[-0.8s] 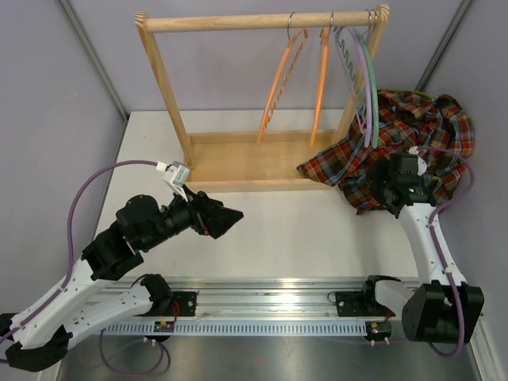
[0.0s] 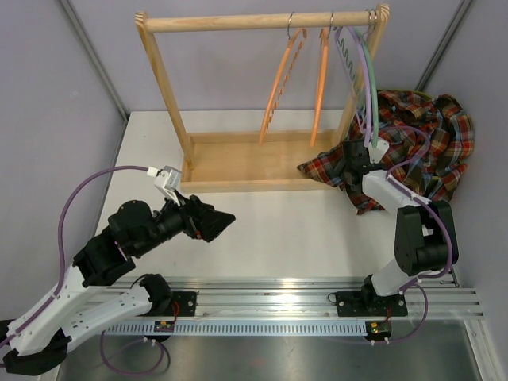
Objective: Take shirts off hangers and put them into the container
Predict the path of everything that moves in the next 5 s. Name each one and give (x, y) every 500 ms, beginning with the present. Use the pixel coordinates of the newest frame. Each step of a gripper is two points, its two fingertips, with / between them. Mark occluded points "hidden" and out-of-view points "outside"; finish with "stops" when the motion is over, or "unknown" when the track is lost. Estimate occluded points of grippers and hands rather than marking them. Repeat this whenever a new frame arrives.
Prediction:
red plaid shirt: (403, 148) (408, 148) (412, 150) (414, 146) (414, 149) (424, 150) (432, 150) (430, 149) stops
purple plastic hanger: (356, 79) (356, 79) (369, 84) (371, 81) (359, 77) (359, 77) (363, 82) (360, 80) stops
green plastic hanger: (363, 80) (363, 80) (376, 85) (381, 80) (365, 76) (367, 78) (371, 82) (368, 81) (365, 79) stops
robot's left gripper: (214, 207)/(234, 215) (213, 208)/(233, 215) (213, 208)/(232, 215) (214, 209)/(233, 216) (219, 209)/(239, 215) (219, 207)/(239, 213) (224, 199)/(246, 206) (230, 198)/(253, 204) (226, 200)/(247, 206) (217, 200)/(239, 206) (208, 199)/(229, 207)
robot's right gripper: (346, 171)/(366, 184) (364, 180)/(364, 180) (397, 146)/(397, 146) (425, 138)/(425, 138) (447, 165)/(447, 165) (477, 134)/(477, 134) (482, 53)/(482, 53) (407, 132)/(407, 132) (403, 137)/(403, 137) (404, 104)/(427, 120) (406, 94)/(438, 107)

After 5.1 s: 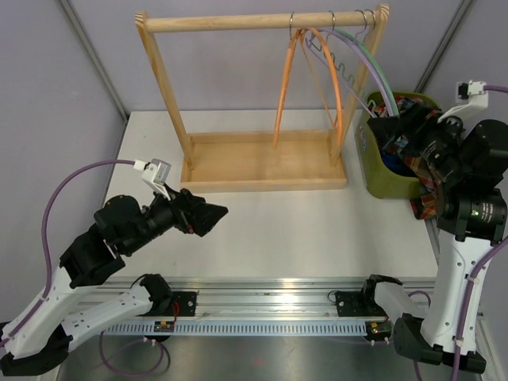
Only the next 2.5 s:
robot's left gripper: (205, 199)/(227, 207) (196, 195)/(218, 203) (198, 189)/(221, 197) (190, 181)/(215, 190) (191, 179)/(217, 189) (190, 177)/(216, 188)
robot's right gripper: (373, 119)/(400, 123) (347, 155)/(367, 149) (294, 149)/(308, 137) (261, 164)/(280, 148) (264, 162)/(286, 147) (265, 163)/(288, 148)

